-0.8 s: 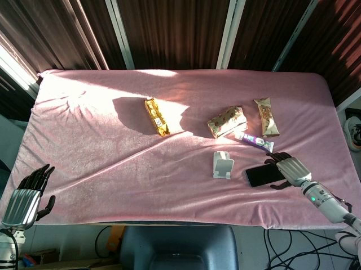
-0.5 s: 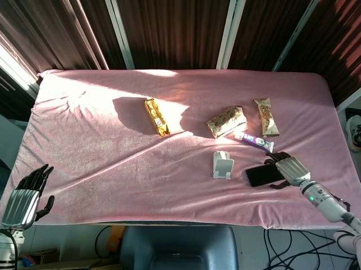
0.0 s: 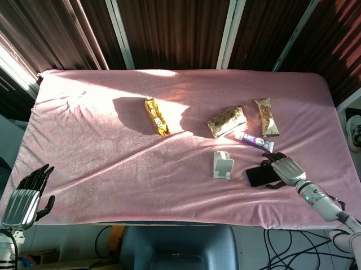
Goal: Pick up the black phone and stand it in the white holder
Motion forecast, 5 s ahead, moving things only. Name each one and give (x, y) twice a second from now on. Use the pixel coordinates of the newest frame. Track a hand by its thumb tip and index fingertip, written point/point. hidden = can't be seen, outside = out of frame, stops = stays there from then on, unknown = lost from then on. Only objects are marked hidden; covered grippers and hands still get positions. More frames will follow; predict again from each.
black phone: (269, 174) (270, 178) (271, 181) (270, 182) (269, 177) (265, 165) (239, 152) (228, 155) (226, 160) (225, 164) (226, 164)
left robot hand: (53, 196)/(54, 167) (52, 196)/(53, 167) (52, 197)/(53, 168) (52, 197)/(52, 168) (51, 197)/(51, 168) (53, 196)/(53, 167) (54, 196)/(55, 167) (54, 197)/(55, 168) (57, 199)/(59, 170) stops
right robot hand: (266, 186)/(261, 164) (267, 188)/(263, 168) (268, 191)/(263, 170) (267, 193)/(263, 172) (266, 189)/(261, 168) (266, 177)/(255, 160) (247, 157)/(227, 148) (238, 158)/(216, 147) (236, 162)/(215, 151) (235, 166)/(215, 154) (236, 167)/(215, 154)

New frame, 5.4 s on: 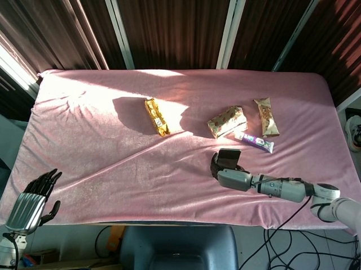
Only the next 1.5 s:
right robot hand: (236, 167)/(216, 154) (237, 165)/(216, 152) (238, 163)/(215, 148) (238, 161)/(215, 146)

